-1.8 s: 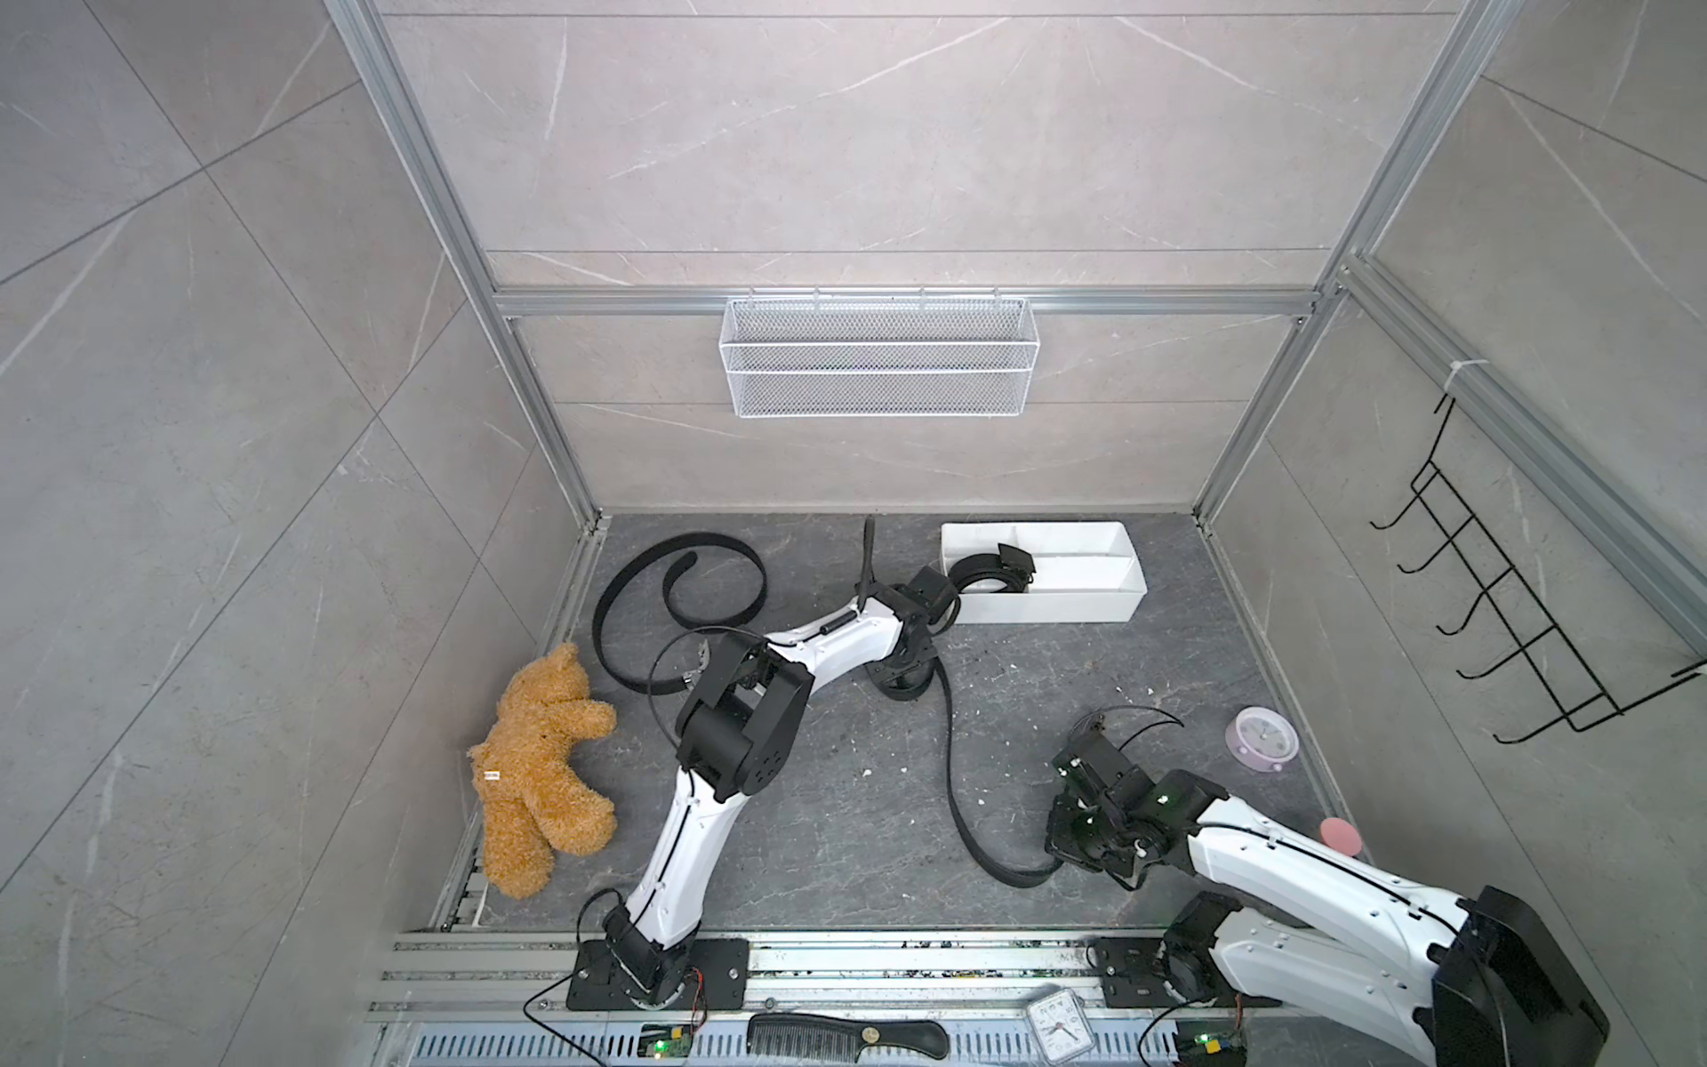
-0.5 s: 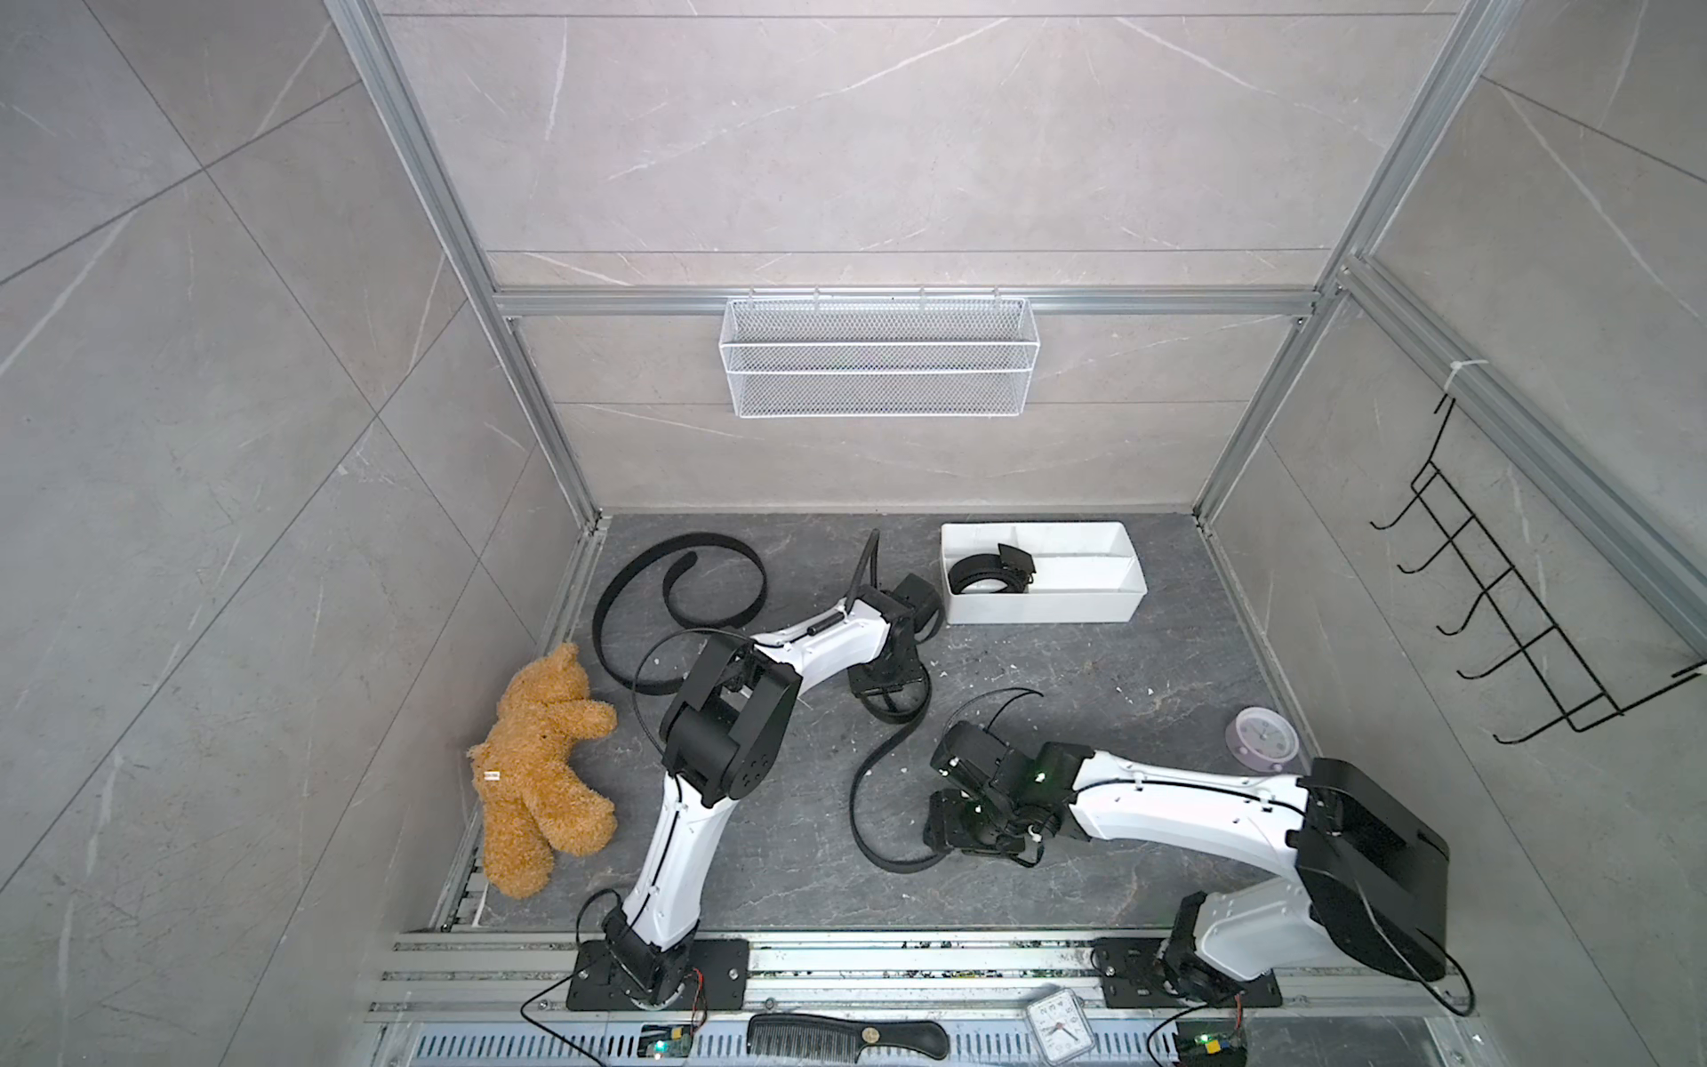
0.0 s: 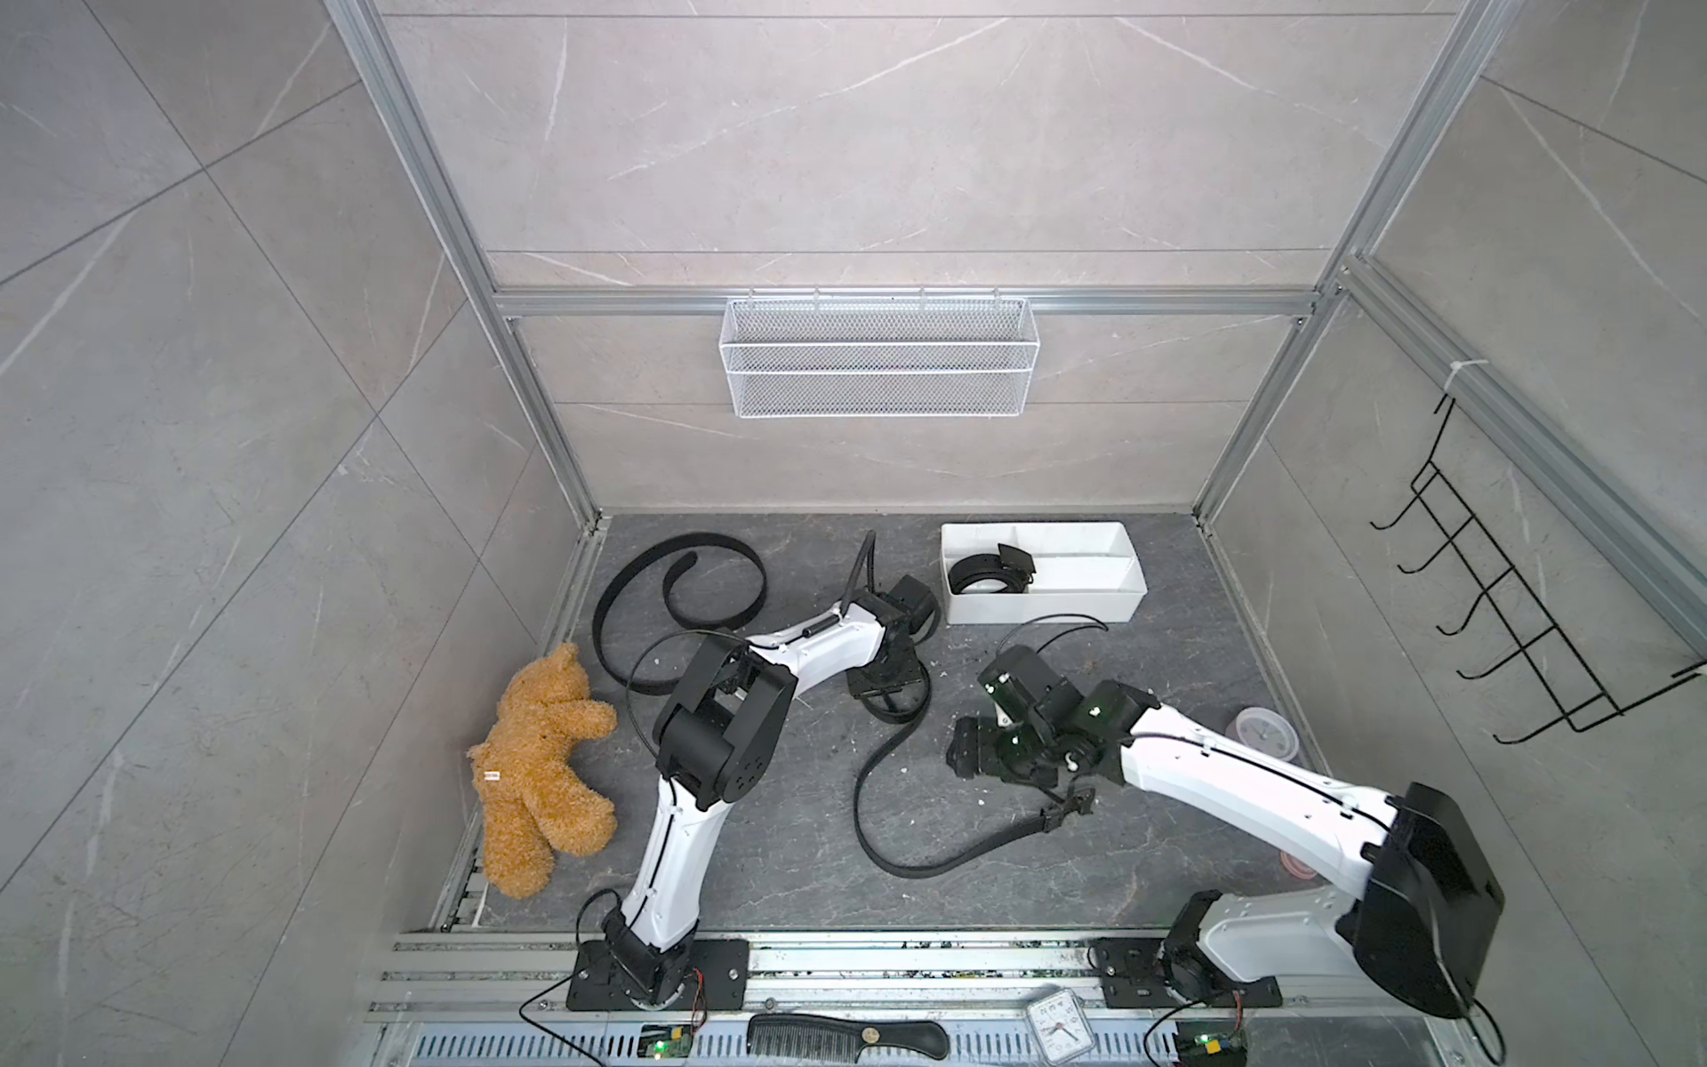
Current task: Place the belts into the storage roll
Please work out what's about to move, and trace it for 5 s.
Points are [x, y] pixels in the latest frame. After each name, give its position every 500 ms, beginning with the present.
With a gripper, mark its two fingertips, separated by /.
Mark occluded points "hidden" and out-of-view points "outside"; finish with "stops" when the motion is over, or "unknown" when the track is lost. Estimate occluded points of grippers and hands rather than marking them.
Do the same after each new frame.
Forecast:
black belt: [923, 774] [929, 778] [936, 783] [946, 789] [957, 795] [960, 792] [960, 786] [923, 771] [872, 739] [866, 718] [894, 736]
left gripper: [880, 699]/[891, 699] [880, 699]/[891, 699] [880, 699]/[891, 699] [877, 701]/[888, 701] [869, 705]/[884, 698] [892, 750]/[914, 743] [900, 799]/[917, 799] [854, 783]/[865, 783] [808, 729]/[819, 729] [818, 683]/[829, 683] [850, 689]/[860, 690]
right gripper: [957, 747]/[963, 771] [940, 713]/[944, 735] [927, 686]/[929, 706] [930, 687]/[932, 702] [928, 690]/[930, 700] [939, 687]/[945, 696] [944, 682]/[954, 689] [947, 679]/[958, 684] [959, 690]/[970, 694] [962, 726]/[973, 729] [975, 773]/[985, 776]

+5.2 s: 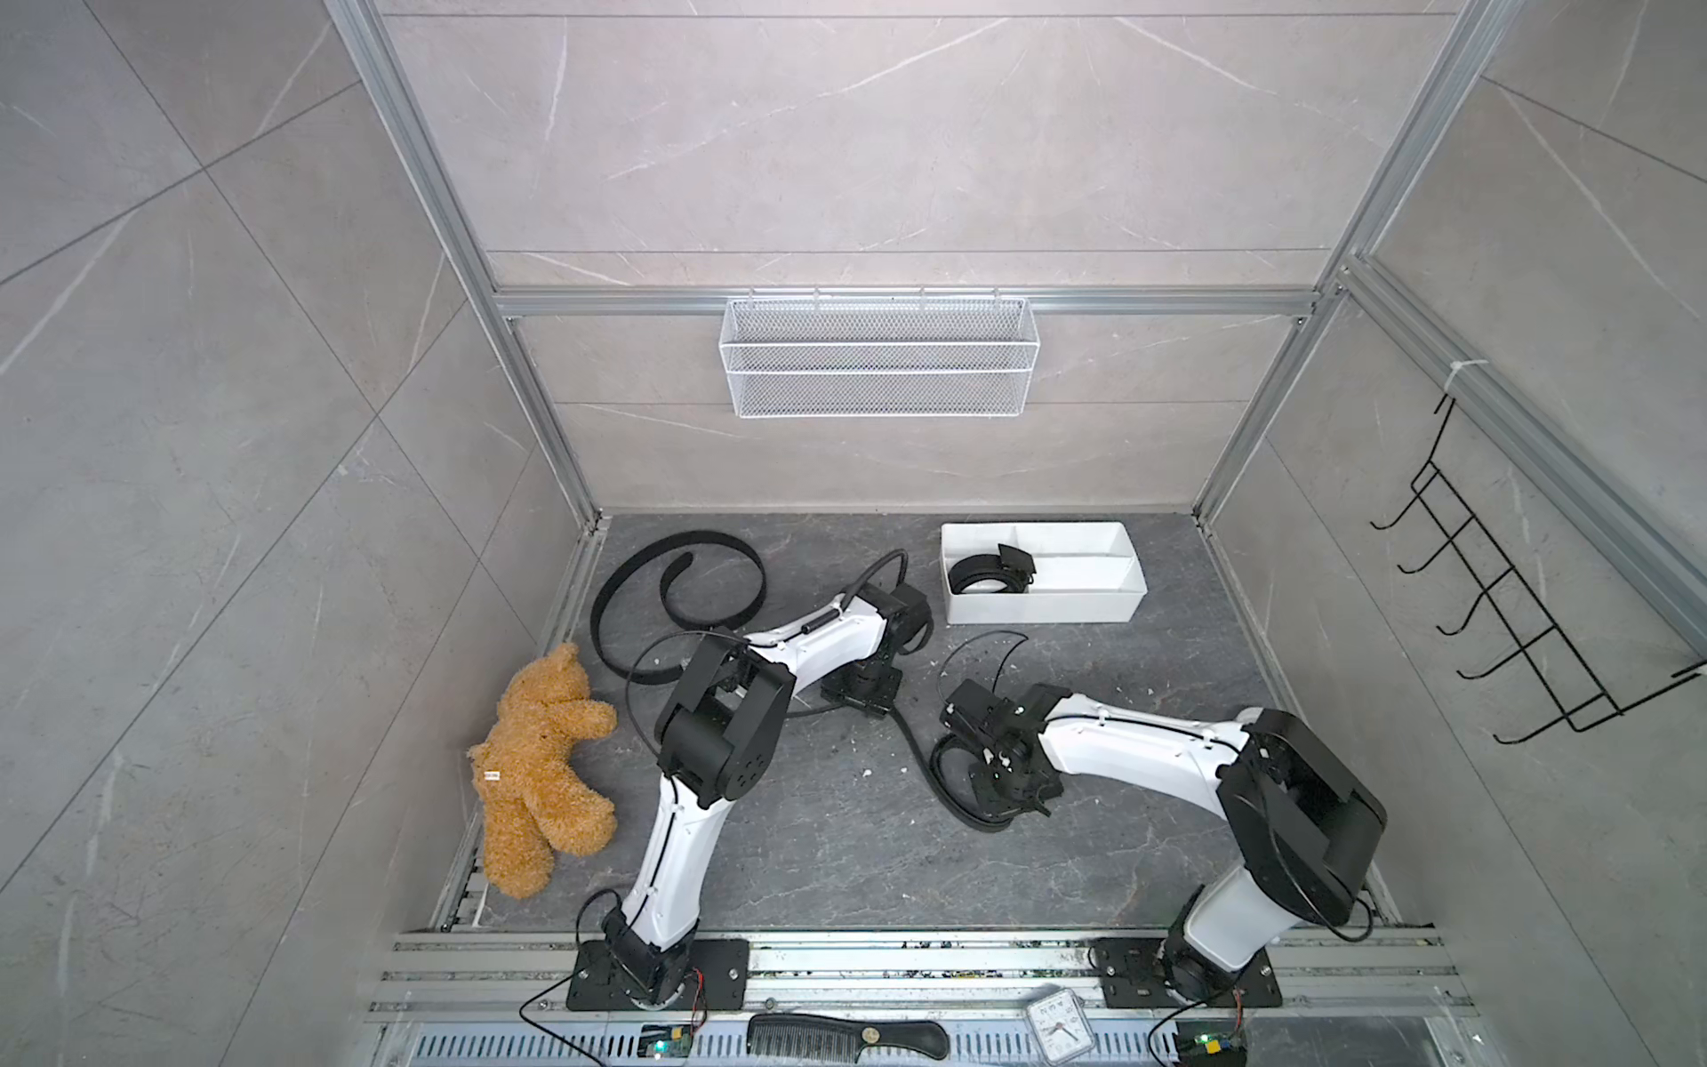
black belt: [907, 750] [934, 758] [920, 777] [920, 783] [920, 784] [931, 780] [922, 783] [908, 789] stops
left gripper: [862, 702]/[872, 704] [886, 686]/[896, 691] [857, 691]/[878, 674] [805, 744]/[824, 726] [831, 734]/[843, 723] [859, 698]/[870, 697] [873, 701]/[884, 702] [884, 713]/[895, 717] [882, 717]/[900, 718] [822, 762]/[843, 753] [803, 814]/[819, 792]
right gripper: [984, 792]/[995, 795] [990, 816]/[1000, 819] [989, 820]/[999, 822] [985, 823]/[996, 826] [984, 824]/[995, 827] [984, 824]/[995, 827] [962, 830]/[973, 832] [934, 836]/[945, 839] [914, 840]/[925, 843] stops

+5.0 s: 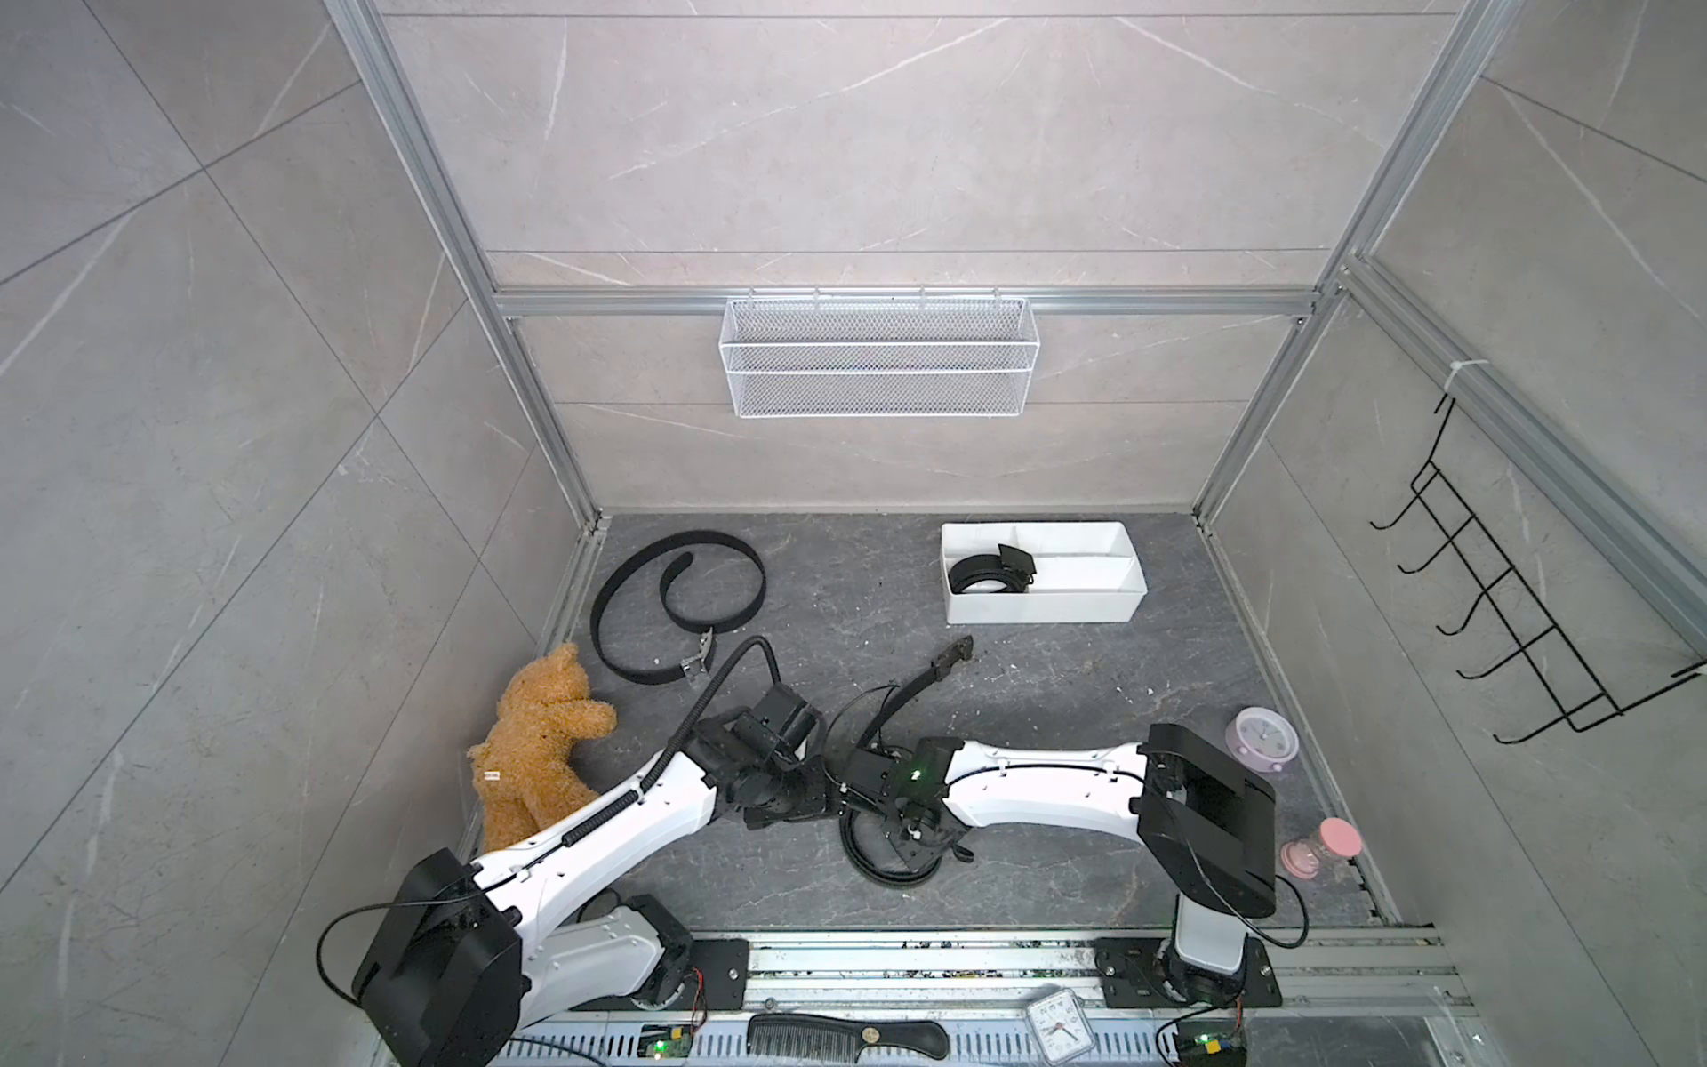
black belt: [896, 790] [896, 790] [897, 788] [899, 784] [899, 784] [899, 784] [899, 784] [923, 814] [920, 810] stops
left gripper: [803, 814]/[819, 792] [833, 825]/[850, 809] [841, 819]/[858, 811] [848, 814]/[861, 811] [848, 814]/[859, 813] [848, 814]/[859, 814] [848, 814]/[859, 814] [851, 808]/[862, 808] [851, 802]/[862, 802] [850, 794]/[861, 794] [848, 787]/[859, 787]
right gripper: [912, 840]/[923, 843] [913, 840]/[924, 843] [917, 838]/[930, 843] [920, 815]/[938, 825] [918, 714]/[932, 733] [891, 675]/[912, 686] [920, 710]/[934, 715] [979, 803]/[990, 808] [973, 804]/[986, 817] [970, 758]/[984, 778] [957, 744]/[973, 761]

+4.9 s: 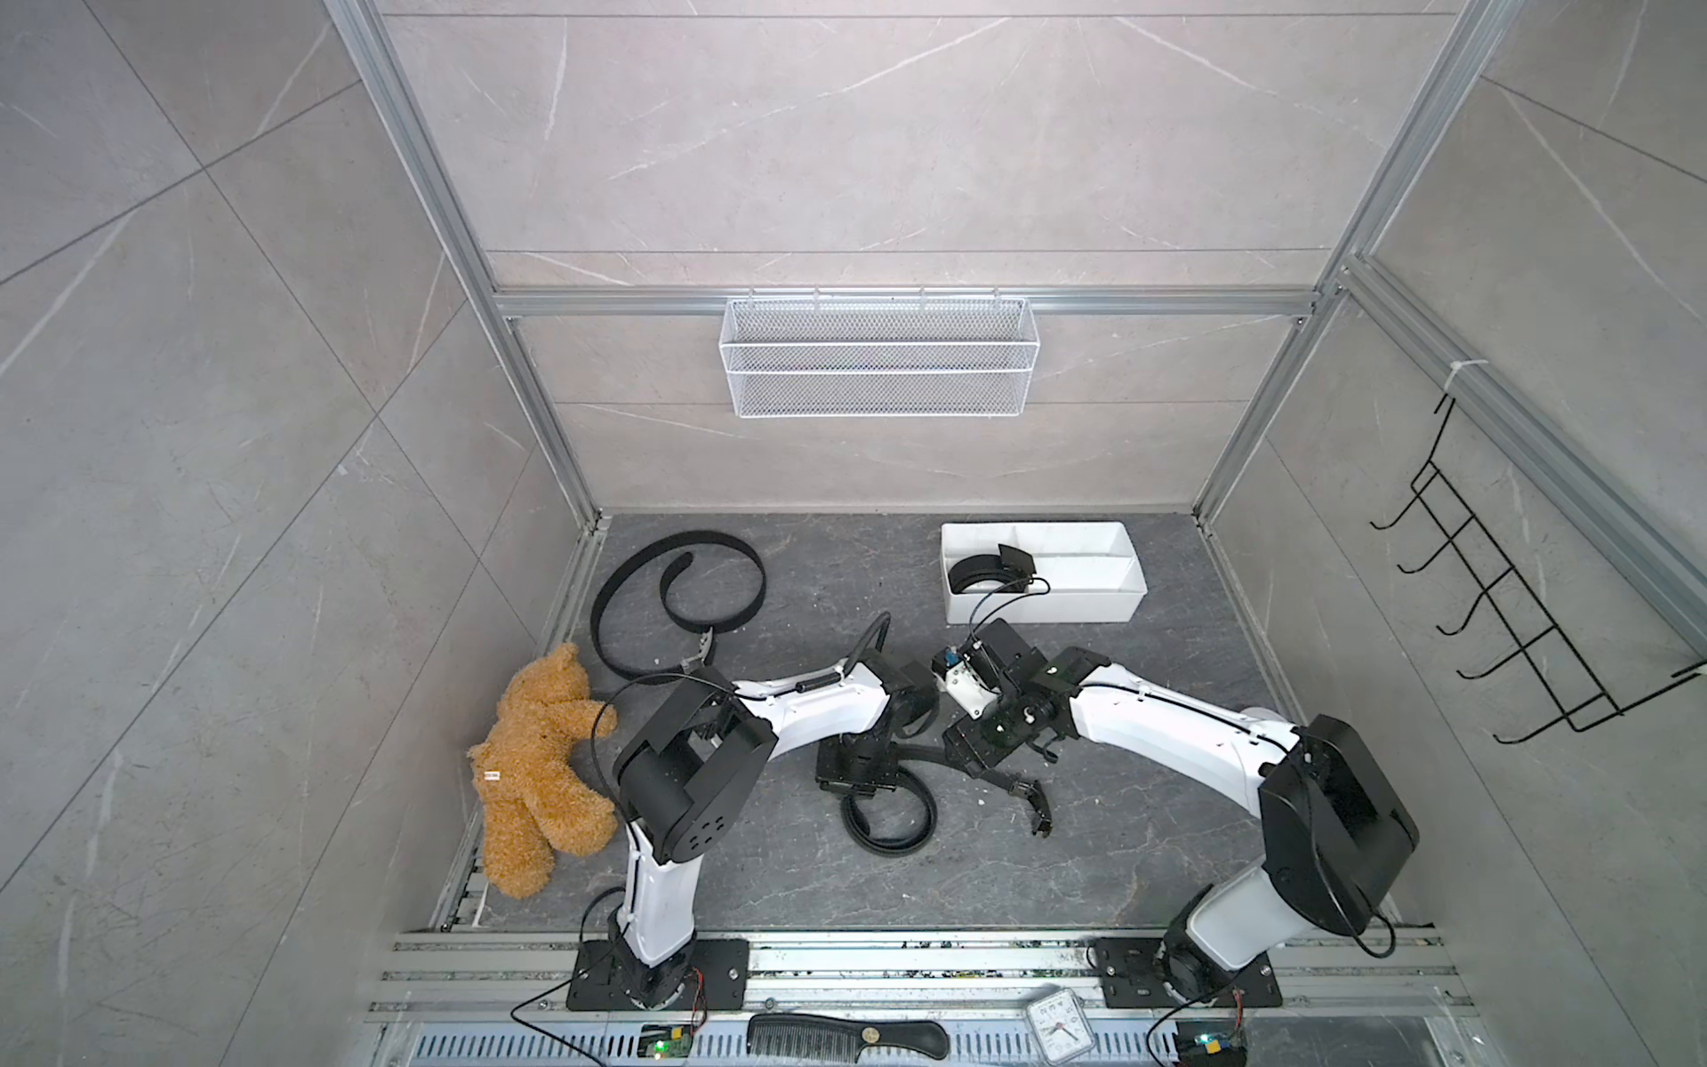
black belt: [920, 798] [920, 798] [926, 792] [934, 785] [937, 786] [947, 787] [952, 784] [954, 784] [940, 786] [908, 776] [914, 760]
left gripper: [848, 787]/[859, 787] [848, 787]/[859, 787] [854, 777]/[864, 777] [859, 764]/[870, 764] [856, 766]/[867, 766] [856, 766]/[867, 766] [856, 766]/[867, 766] [852, 766]/[862, 766] [851, 753]/[862, 753] [851, 735]/[862, 735] [865, 720]/[876, 720]
right gripper: [957, 742]/[974, 760] [957, 753]/[970, 765] [965, 761]/[976, 768] [984, 763]/[994, 768] [1002, 762]/[1012, 768] [1024, 768]/[1032, 776] [1035, 763]/[1043, 771] [1046, 761]/[1054, 769] [1018, 799]/[1026, 807] [949, 815]/[957, 823] [953, 789]/[961, 803]

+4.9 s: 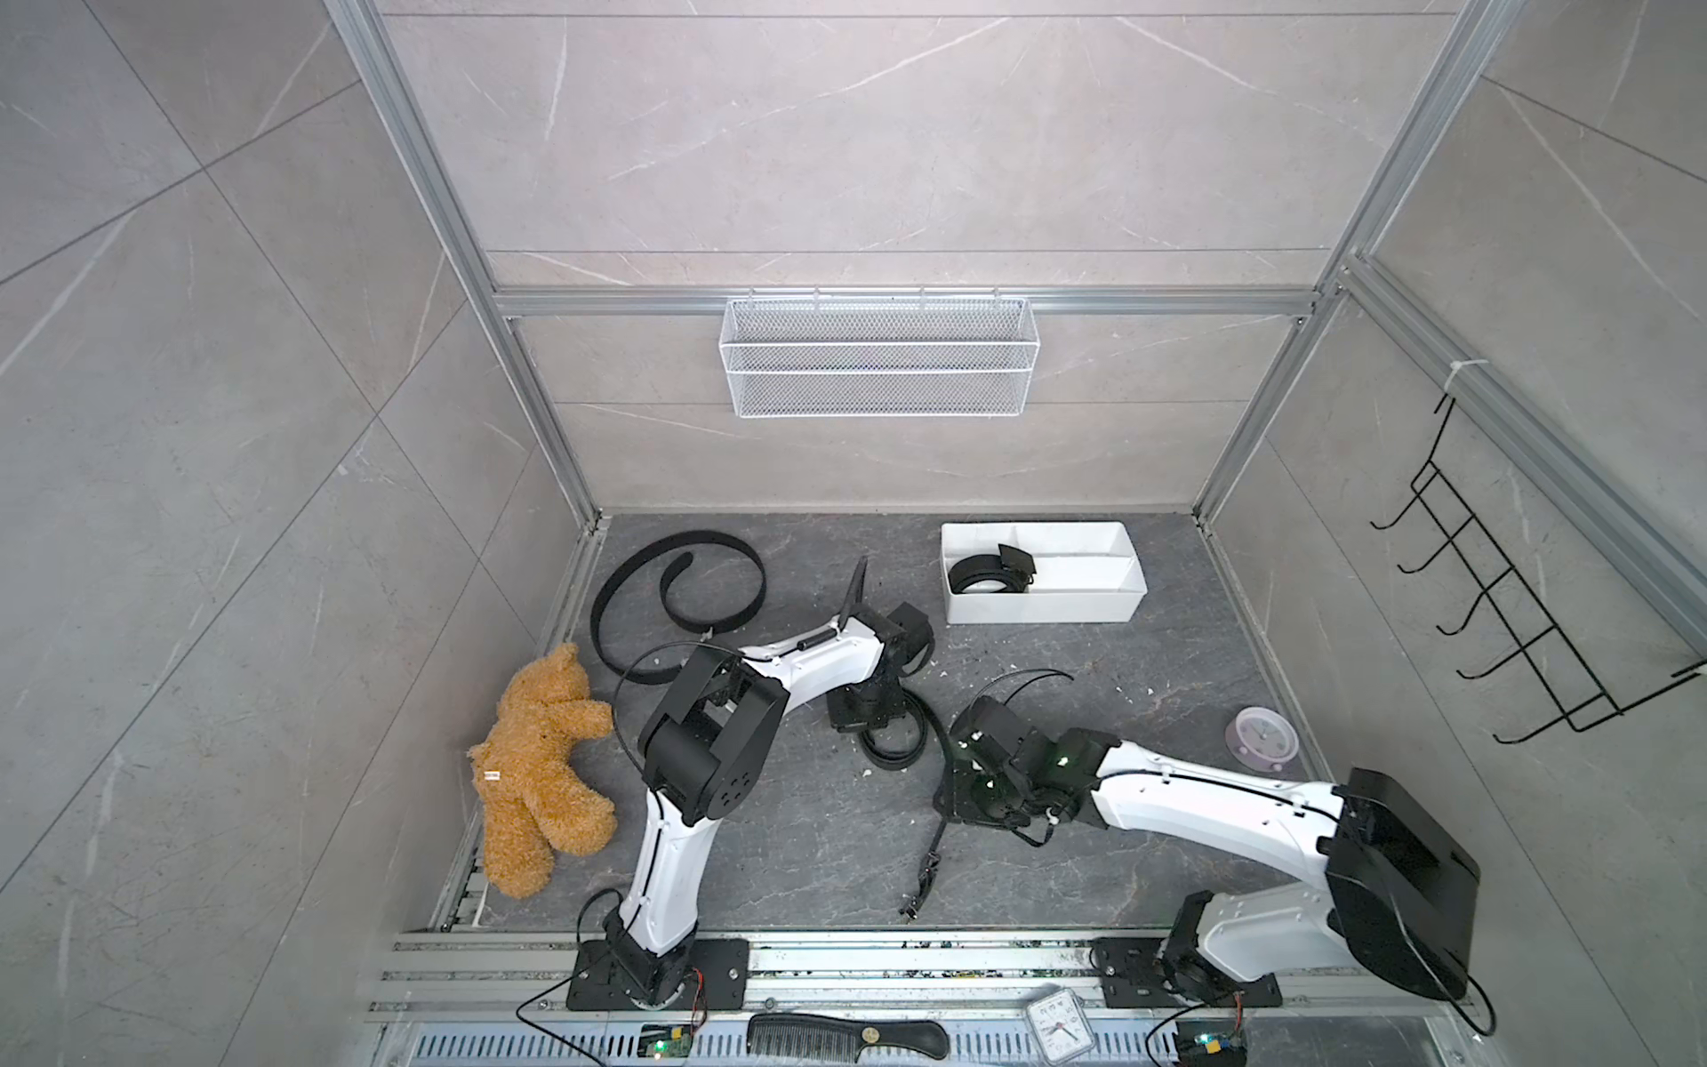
black belt: [909, 763] [927, 753] [939, 746] [939, 744] [939, 744] [941, 747] [961, 769] [982, 792] [983, 787] stops
left gripper: [859, 723]/[870, 723] [883, 713]/[894, 713] [899, 707]/[909, 707] [899, 707]/[909, 707] [899, 707]/[909, 707] [906, 712]/[920, 712] [918, 753]/[937, 748] [931, 798]/[955, 787] [946, 830]/[968, 823] [932, 804]/[951, 798] [919, 779]/[935, 777]
right gripper: [944, 798]/[952, 811] [978, 766]/[986, 782] [998, 738]/[1005, 757] [990, 719]/[995, 740] [961, 705]/[971, 723] [965, 704]/[973, 715] [985, 725]/[993, 734] [1006, 747]/[1014, 755] [1011, 755]/[1019, 763] [1012, 766]/[1020, 774] [1003, 768]/[1011, 776]

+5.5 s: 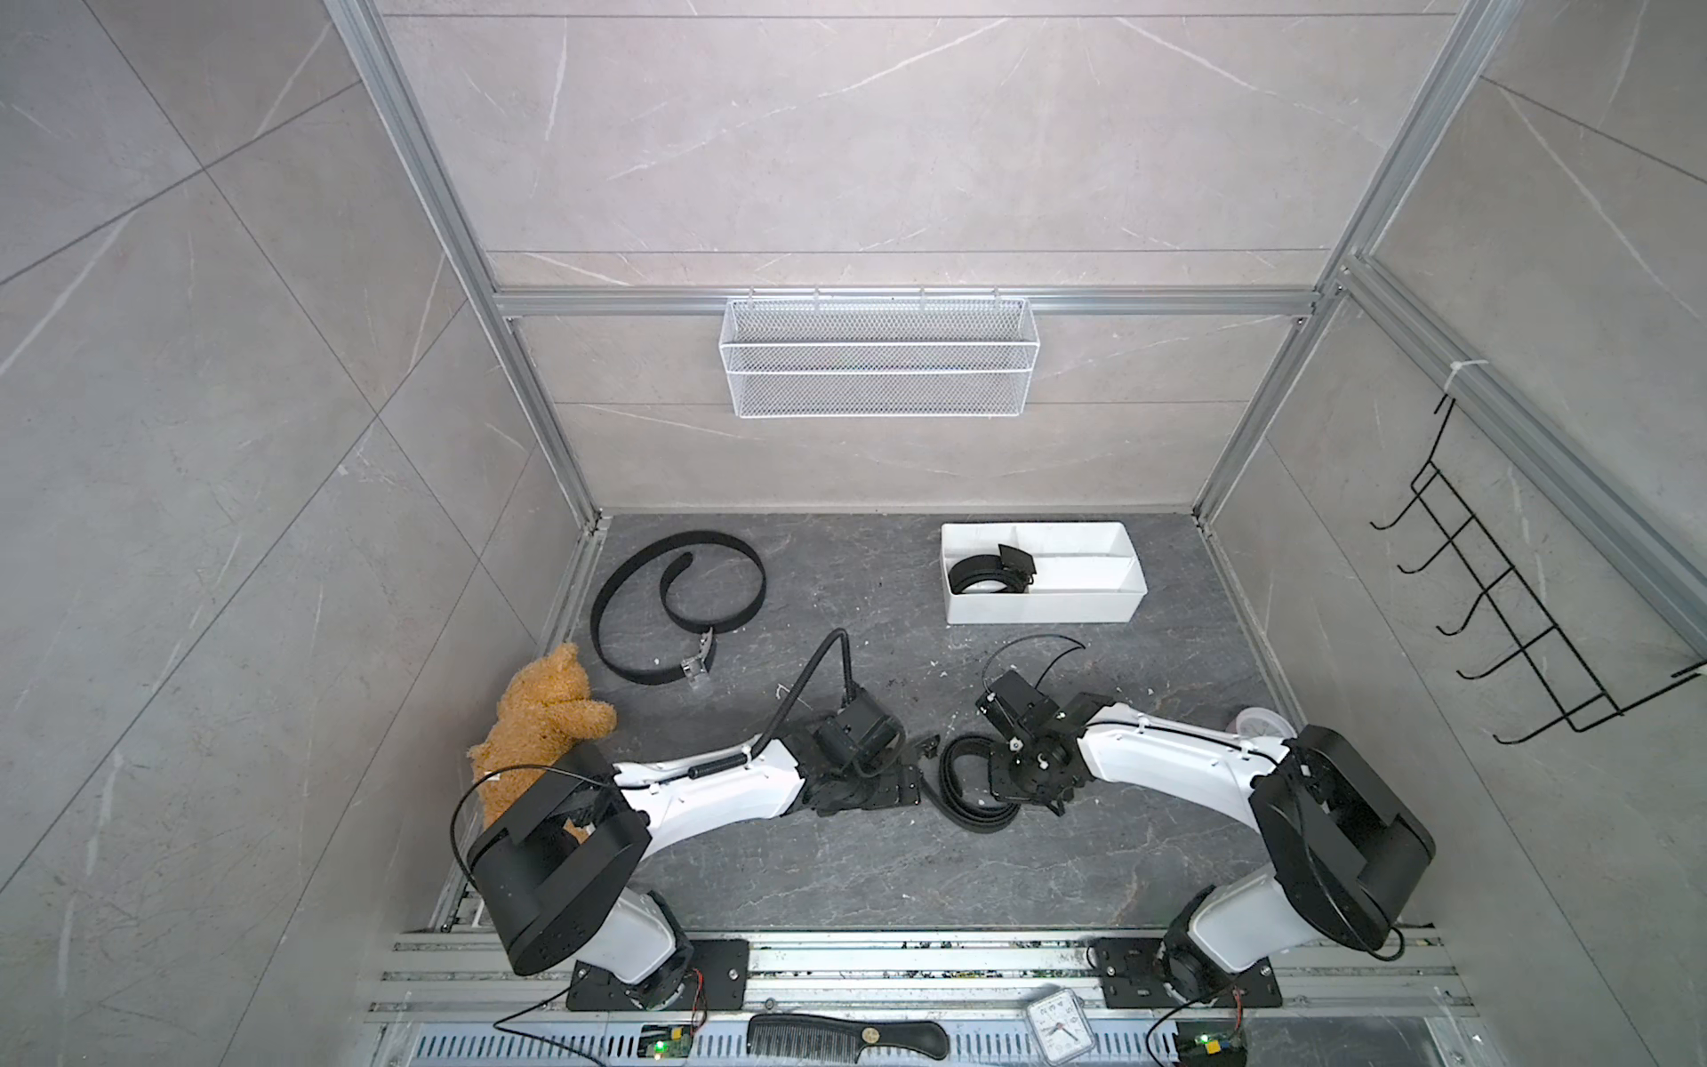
black belt: [971, 782] [971, 784] [972, 786] [972, 790] [971, 792] [973, 792] [975, 792] [976, 792] [976, 792] [964, 789] [976, 699]
left gripper: [901, 800]/[912, 779] [918, 771]/[931, 758] [923, 766]/[938, 759] [923, 762]/[940, 759] [920, 764]/[939, 758] [920, 778]/[939, 768] [928, 782]/[949, 774] [936, 782]/[957, 776] [940, 778]/[954, 776] [931, 770]/[942, 772] [942, 688]/[952, 691]
right gripper: [998, 776]/[1006, 784] [998, 776]/[1006, 784] [998, 780]/[1006, 788] [996, 783]/[1004, 791] [995, 784]/[1003, 792] [995, 784]/[1003, 792] [995, 784]/[1003, 792] [995, 784]/[1003, 792] [997, 782]/[1005, 796] [1008, 766]/[1015, 787] [1040, 784]/[1043, 808]

